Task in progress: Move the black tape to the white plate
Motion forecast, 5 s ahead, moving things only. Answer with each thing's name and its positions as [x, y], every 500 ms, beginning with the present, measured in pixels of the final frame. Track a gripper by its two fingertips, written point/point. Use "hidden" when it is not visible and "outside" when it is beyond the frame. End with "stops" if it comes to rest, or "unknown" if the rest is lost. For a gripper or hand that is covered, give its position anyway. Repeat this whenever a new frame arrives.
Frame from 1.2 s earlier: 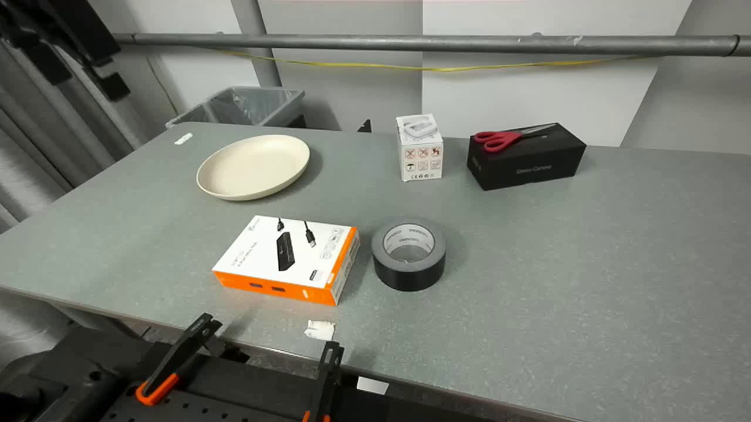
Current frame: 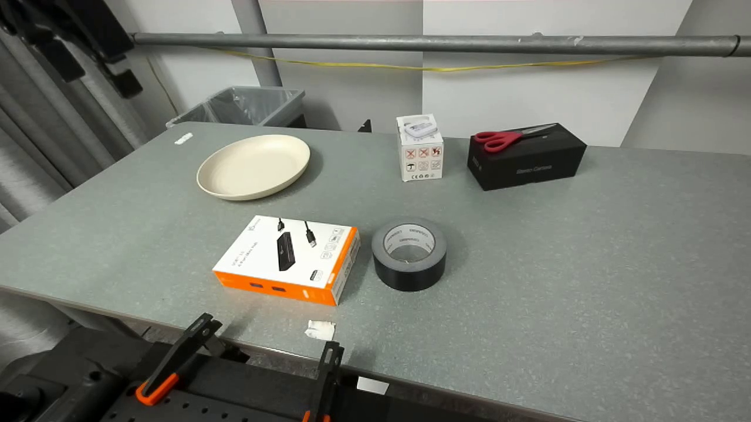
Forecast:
black tape roll: [408, 253] [408, 253] [408, 253] [408, 253] [408, 253] [408, 253] [408, 253] [406, 246] [393, 203] [368, 149] [357, 138]
gripper: [130, 94]/[78, 78] [230, 90]/[184, 70] [292, 137]/[252, 111] [290, 133]/[250, 109] [352, 178]/[315, 148] [395, 227]/[363, 193] [411, 247]/[384, 215] [400, 231]/[389, 217] [387, 200]/[380, 192] [343, 116]/[335, 109] [347, 127]/[339, 120]

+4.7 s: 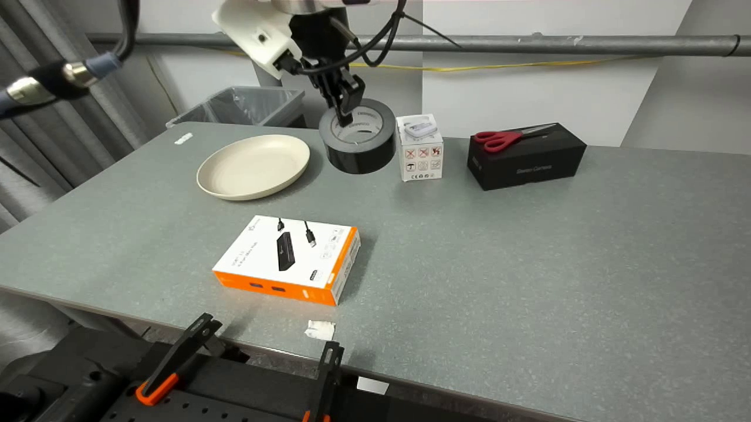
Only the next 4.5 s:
black tape roll: [358, 136] [357, 139] [329, 143] [299, 146] [269, 150] stops
gripper: [346, 123]/[338, 115] [346, 127]/[338, 120] [283, 98]/[274, 92] [246, 114]/[237, 109] [256, 142]/[247, 138] [254, 142]/[239, 135] [258, 138]/[225, 125] stops

